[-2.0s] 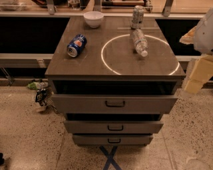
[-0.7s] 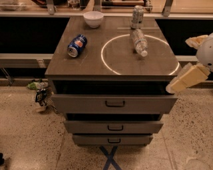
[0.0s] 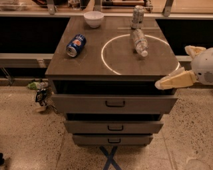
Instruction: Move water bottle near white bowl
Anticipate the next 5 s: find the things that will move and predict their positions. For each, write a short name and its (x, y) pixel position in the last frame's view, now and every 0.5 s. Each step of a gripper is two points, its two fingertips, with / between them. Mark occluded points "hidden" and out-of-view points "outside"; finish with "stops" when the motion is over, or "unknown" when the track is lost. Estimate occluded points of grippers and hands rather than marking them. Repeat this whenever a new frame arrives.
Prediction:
robot gripper: (156, 85)/(186, 48) (162, 87)/(203, 54) (160, 82)/(202, 54) (154, 74)/(191, 52) (142, 63)/(174, 48) (142, 63)/(174, 48) (142, 63)/(174, 48) (140, 58)/(174, 41) (133, 54)/(167, 36) (130, 52)/(165, 35) (129, 52)/(163, 37)

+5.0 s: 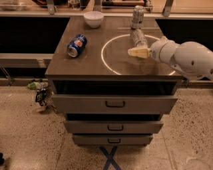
clear plastic water bottle: (140, 42) (140, 42) (139, 41) (136, 38) (130, 32) (122, 28) (115, 27) (111, 28) (109, 29) stops
robot gripper: (129, 52)/(163, 37) (130, 50)/(154, 40) (133, 48)/(148, 41) (132, 45)/(144, 38) (127, 39)/(138, 32) (120, 35)/(131, 27) (114, 33)/(124, 26) (110, 34)/(120, 26) (108, 34)/(118, 27) (105, 36)/(119, 26) (103, 41)/(129, 22)

